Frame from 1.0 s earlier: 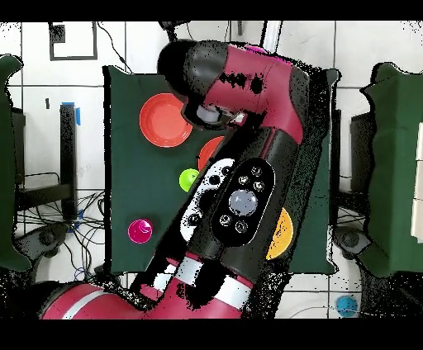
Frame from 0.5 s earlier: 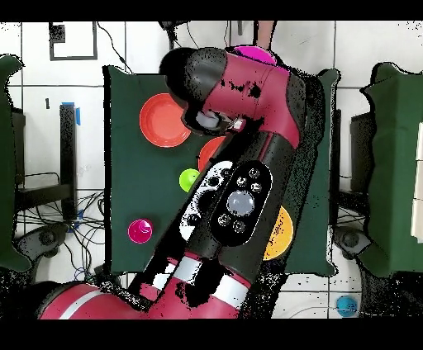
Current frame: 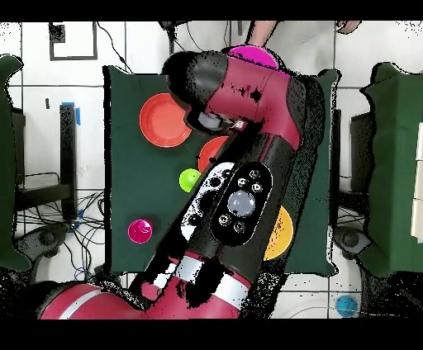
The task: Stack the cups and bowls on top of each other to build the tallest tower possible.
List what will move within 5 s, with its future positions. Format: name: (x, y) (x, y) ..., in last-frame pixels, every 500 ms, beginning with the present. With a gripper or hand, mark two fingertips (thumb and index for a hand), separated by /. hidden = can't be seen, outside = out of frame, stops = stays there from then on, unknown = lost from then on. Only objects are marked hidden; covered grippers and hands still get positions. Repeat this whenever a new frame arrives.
human hand on the left: (259, 81)/(250, 87) (254, 86)/(245, 93) (251, 88)/(242, 94) (250, 84)/(241, 91) (256, 67)/(247, 73) (278, 30)/(268, 31) outside (299, 90)/(290, 97) (304, 101)/(295, 108) (303, 80)/(294, 86) (307, 54)/(298, 60)
human hand on the right: (339, 25)/(341, 32) outside outside outside outside (330, 37)/(344, 47) (332, 32)/(345, 47) outside outside outside outside
gripper: (225, 121)/(240, 126) (228, 120)/(243, 125) (228, 122)/(242, 128) (230, 127)/(243, 133) (233, 136)/(246, 143) (230, 146)/(242, 153) (221, 152)/(233, 160) (209, 155)/(220, 162) (207, 158)/(218, 165) (207, 158)/(218, 165) (209, 153)/(220, 161)

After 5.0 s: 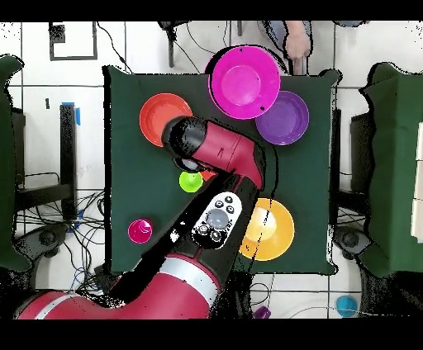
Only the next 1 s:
human hand on the left: (307, 54)/(298, 60) (311, 70)/(303, 77) (311, 71)/(302, 78)
gripper: (208, 155)/(219, 162) (212, 151)/(223, 158) (215, 167)/(225, 175)

